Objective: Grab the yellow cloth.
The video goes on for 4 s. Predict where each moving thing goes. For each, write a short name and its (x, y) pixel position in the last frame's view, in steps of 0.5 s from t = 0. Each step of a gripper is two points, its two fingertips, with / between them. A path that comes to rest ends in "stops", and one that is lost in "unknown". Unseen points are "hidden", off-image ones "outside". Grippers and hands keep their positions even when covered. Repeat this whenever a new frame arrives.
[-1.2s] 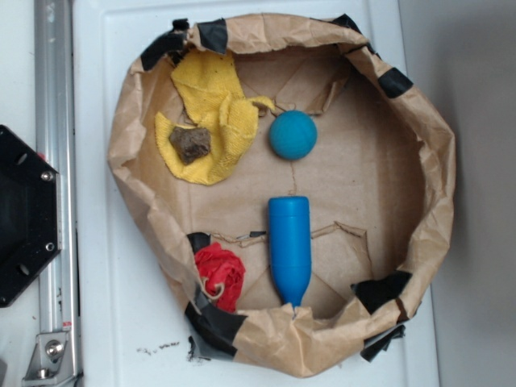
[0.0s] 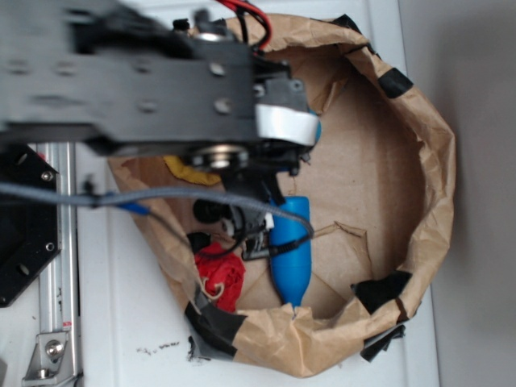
brown rock: hidden hidden hidden (190, 143) (190, 143) (190, 143) (191, 145) (191, 145) (175, 148)
robot gripper: (226, 134)/(270, 140) (222, 118)/(262, 126) (222, 108)/(253, 115) (226, 105)/(253, 109) (222, 101)/(274, 111) (224, 101)/(272, 118) (238, 121)/(274, 133) (246, 125)/(266, 131) (253, 114)/(263, 118)

